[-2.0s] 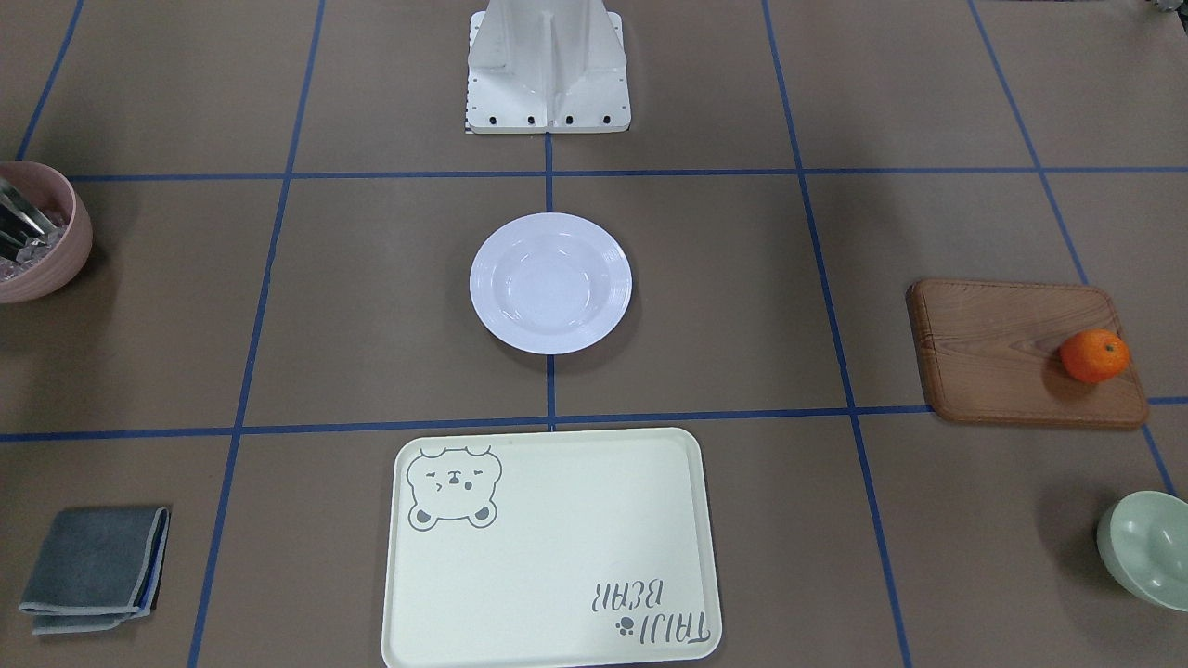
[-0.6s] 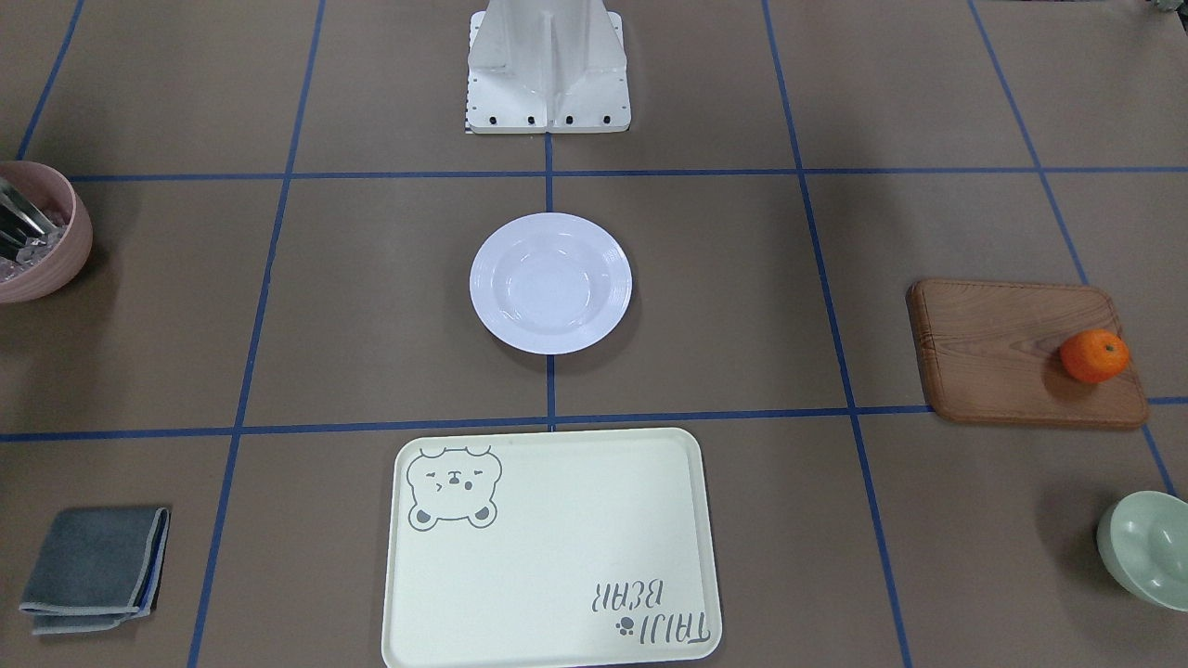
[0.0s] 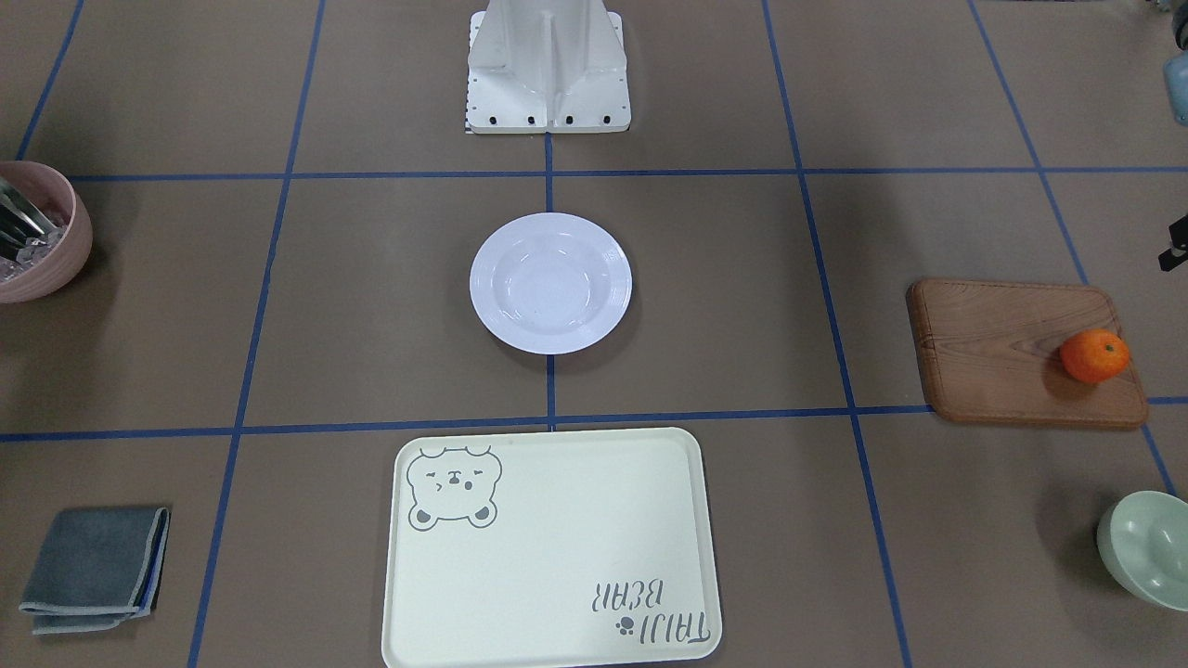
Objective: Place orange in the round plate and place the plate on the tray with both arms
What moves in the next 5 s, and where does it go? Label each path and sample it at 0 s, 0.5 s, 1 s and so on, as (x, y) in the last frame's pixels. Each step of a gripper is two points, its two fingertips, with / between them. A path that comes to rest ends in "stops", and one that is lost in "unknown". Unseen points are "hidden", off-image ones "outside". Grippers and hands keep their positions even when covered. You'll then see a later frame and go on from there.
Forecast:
orange: (1093, 356) (1093, 356) (1093, 356) (1082, 358) (1058, 361) (1034, 364) (956, 353) (765, 314) (584, 277) (564, 279) (546, 282)
robot's left gripper: outside/(1156, 280) (1163, 328)/(1097, 320) (1148, 343)/(1081, 336) (1139, 355)/(1074, 348) (1127, 360)/(1064, 353) (1096, 370)/(1048, 367) (981, 352)/(935, 356) (763, 311)/(716, 322) (611, 270)/(562, 282) (579, 278)/(532, 290) (577, 276)/(531, 288)

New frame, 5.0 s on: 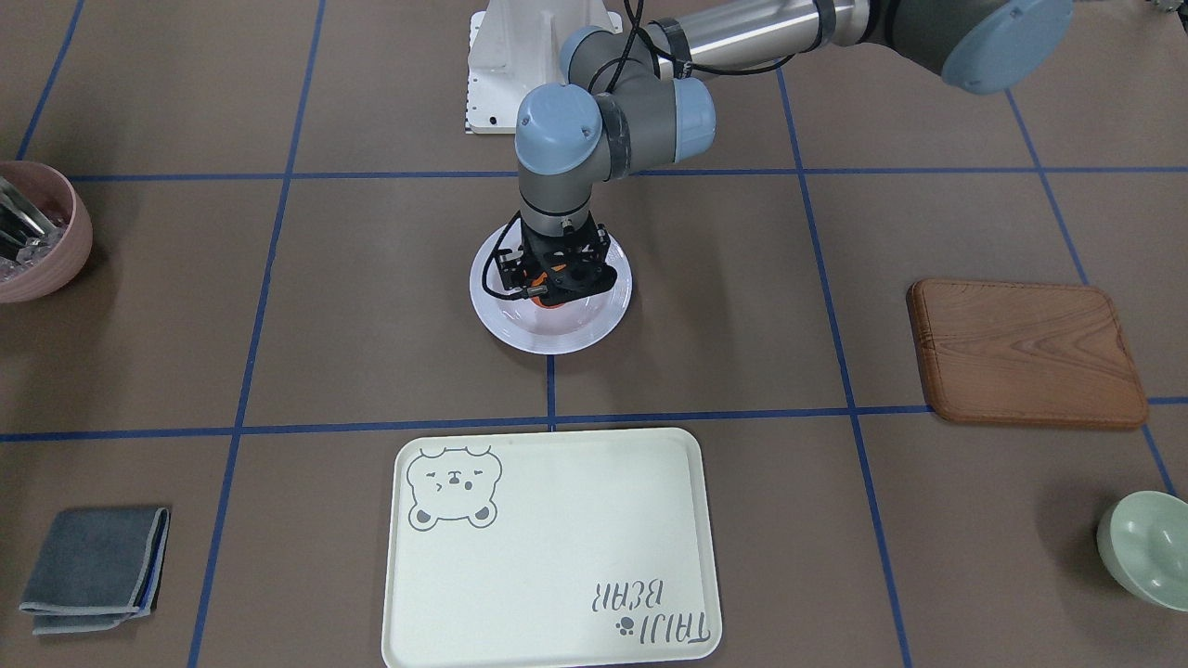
robot's left gripper: (577, 277)/(531, 288) (573, 272)/(527, 283) (576, 272)/(530, 283) (597, 273)/(537, 286) (681, 271)/(618, 280) (754, 281)/(689, 291) (815, 285)/(750, 297) (829, 288)/(764, 301) (837, 290)/(773, 303) stops
robot's right gripper: outside (67, 294)/outside (268, 292)/(202, 316) (334, 279)/(269, 304) (387, 286)/(328, 308) (436, 300)/(382, 316) (480, 287)/(435, 302) (479, 278)/(442, 297) (493, 272)/(460, 291) (502, 268)/(469, 286) (509, 270)/(479, 286)

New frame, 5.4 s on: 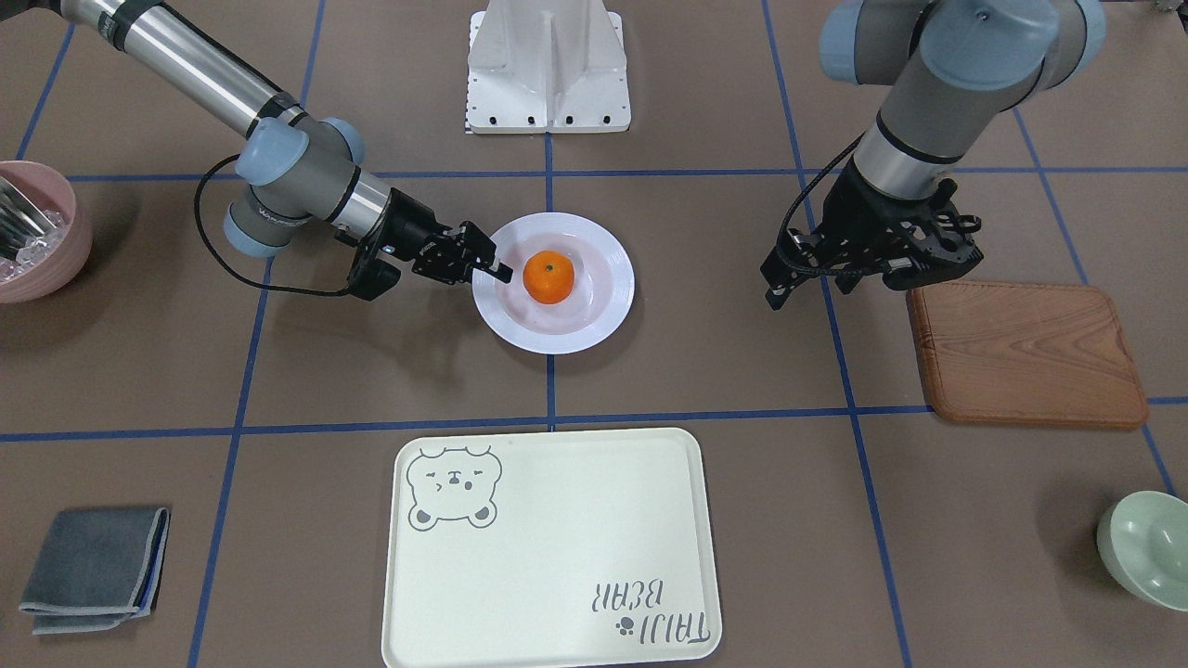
orange: (548, 276) (564, 280) (592, 293) (591, 360) (579, 448) (567, 535) (563, 568) stops
white round plate: (553, 282) (565, 280) (572, 284) (567, 346) (559, 430) (551, 513) (551, 543) (557, 539) stops
robot's left gripper: (839, 289)/(774, 302) (839, 288)/(774, 302) (839, 289)/(775, 302) (842, 289)/(778, 302) (851, 281)/(787, 295) (859, 277)/(795, 290) (859, 275)/(795, 289) (858, 276)/(794, 290) (859, 277)/(795, 291) (884, 285)/(818, 295) (972, 297)/(898, 297)
robot's right gripper: (510, 274)/(492, 284) (512, 274)/(507, 276) (518, 270)/(516, 271) (513, 290)/(511, 291) (529, 372)/(528, 372) (513, 472)/(512, 471) (513, 486)/(511, 485) (540, 465)/(525, 451) (538, 418)/(517, 404) (489, 372)/(458, 368) (348, 412)/(298, 414)

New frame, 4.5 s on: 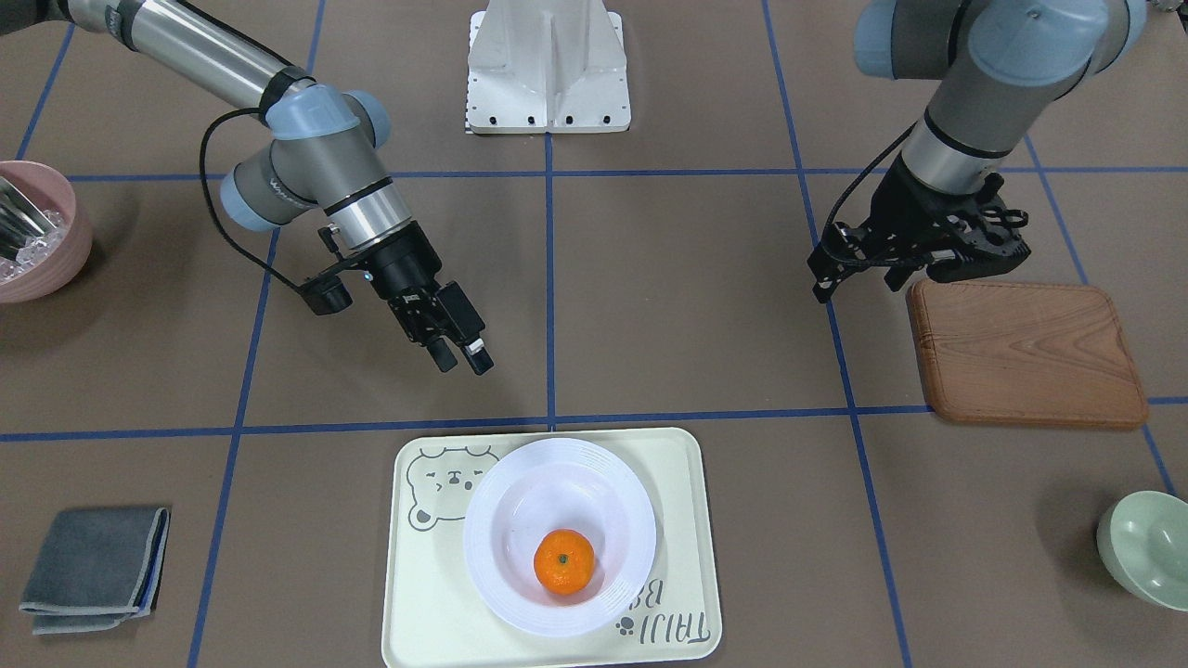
robot's left gripper: (889, 286)/(823, 296) (981, 297)/(907, 297) (1103, 298)/(1020, 289) outside/(1111, 264) outside/(1126, 237) outside/(1130, 234) outside/(1145, 240) outside/(1158, 247) outside/(1163, 247) outside/(1165, 239) outside/(1178, 235)
robot's right gripper: (483, 371)/(451, 369) (326, 418)/(274, 421) (46, 424)/outside outside outside outside outside outside outside outside outside

